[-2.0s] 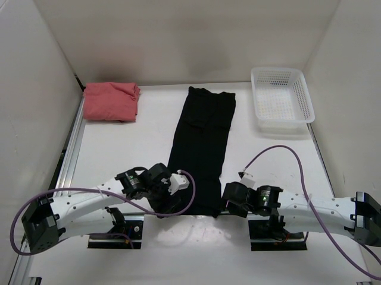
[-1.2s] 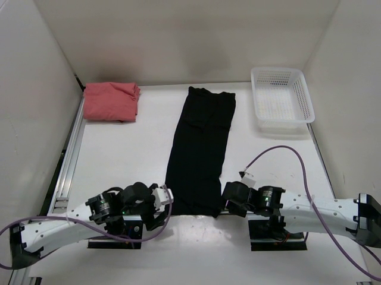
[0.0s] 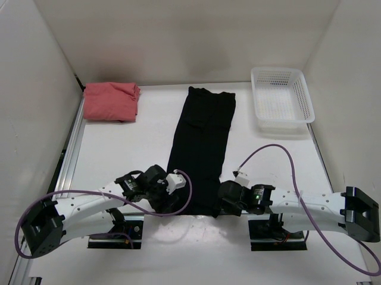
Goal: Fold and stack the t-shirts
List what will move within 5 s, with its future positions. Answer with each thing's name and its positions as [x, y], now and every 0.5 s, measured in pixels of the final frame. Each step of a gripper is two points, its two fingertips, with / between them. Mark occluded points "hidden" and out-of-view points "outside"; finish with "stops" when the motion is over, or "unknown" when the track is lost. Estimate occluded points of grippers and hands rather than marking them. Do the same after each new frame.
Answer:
black t-shirt: [199, 152] [199, 152] [199, 152] [200, 144] [201, 132] stops
robot's left gripper: [164, 201]/[171, 213] [167, 208]/[170, 215] [170, 209]/[170, 209] [172, 175]/[172, 175] [179, 137]/[179, 137] [178, 129]/[179, 129] [164, 110]/[176, 112] [139, 124]/[152, 124] [138, 129]/[151, 129] [136, 130]/[149, 130] [137, 133]/[150, 133]
robot's right gripper: [213, 206]/[224, 210] [214, 208]/[222, 211] [214, 209]/[215, 209] [213, 183]/[213, 183] [223, 148]/[223, 148] [221, 139]/[222, 140] [225, 130]/[227, 131] [196, 148]/[196, 148] [200, 137]/[200, 137] [206, 118]/[206, 118] [216, 139]/[216, 139]

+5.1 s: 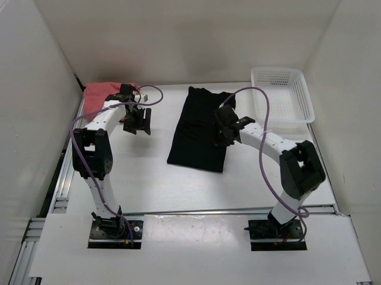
black t-shirt: [202, 131] [202, 130] [203, 129] [203, 129] [203, 129] [203, 129] [198, 137] [191, 150] [190, 149] [192, 145] [193, 142]
robot's left gripper: [137, 133]/[150, 134] [137, 134]/[150, 134] [138, 135]/[151, 135] [153, 142]/[167, 145] [164, 155]/[178, 160] [175, 161]/[176, 161] [173, 165]/[173, 165] [154, 184]/[154, 184] [158, 147]/[158, 147] [171, 125]/[171, 125] [171, 118]/[172, 119]
robot's right gripper: [217, 145]/[217, 145] [215, 146]/[215, 146] [221, 127]/[221, 127] [227, 125]/[230, 126] [220, 160]/[229, 164] [217, 164]/[223, 167] [220, 170]/[220, 170] [211, 201]/[211, 201] [215, 164]/[215, 164] [224, 137]/[224, 137] [224, 132]/[224, 132]

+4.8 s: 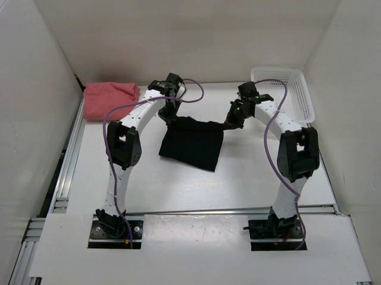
black t-shirt: [192, 143] [193, 141] [193, 141] [193, 141] [192, 140] [181, 130] [170, 120] [152, 106] [130, 100] [115, 98] [106, 104]
robot's left gripper: [169, 123]/[169, 123] [159, 108]/[173, 112] [171, 116]/[182, 120] [162, 127]/[177, 130] [164, 137]/[178, 137] [182, 144]/[182, 144] [158, 120]/[159, 121] [136, 99]/[138, 99] [109, 95]/[111, 95] [93, 95]/[94, 95] [73, 104]/[90, 101]
robot's right gripper: [222, 129]/[222, 129] [226, 126]/[234, 130] [211, 126]/[211, 126] [205, 120]/[205, 120] [215, 120]/[215, 120] [240, 125]/[240, 125] [255, 133]/[255, 133] [258, 138]/[258, 138] [260, 141]/[260, 141] [256, 142]/[256, 142] [249, 136]/[249, 136]

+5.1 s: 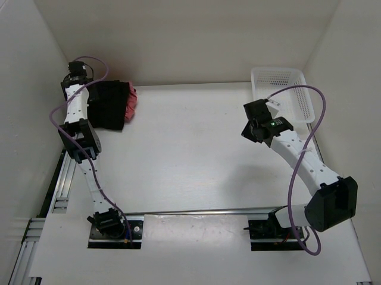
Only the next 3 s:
robot's left gripper: [73, 105]/[91, 102] [85, 103]/[103, 100] [110, 92]/[127, 92] [118, 114]/[136, 116] [102, 150]/[124, 152] [87, 182]/[110, 181] [85, 191]/[108, 189]
robot's right gripper: [248, 135]/[248, 135] [245, 135]/[245, 135] [244, 135]/[244, 135] [240, 136]/[248, 139] [249, 148]/[266, 156] [250, 162]/[269, 172] [250, 165]/[269, 175]

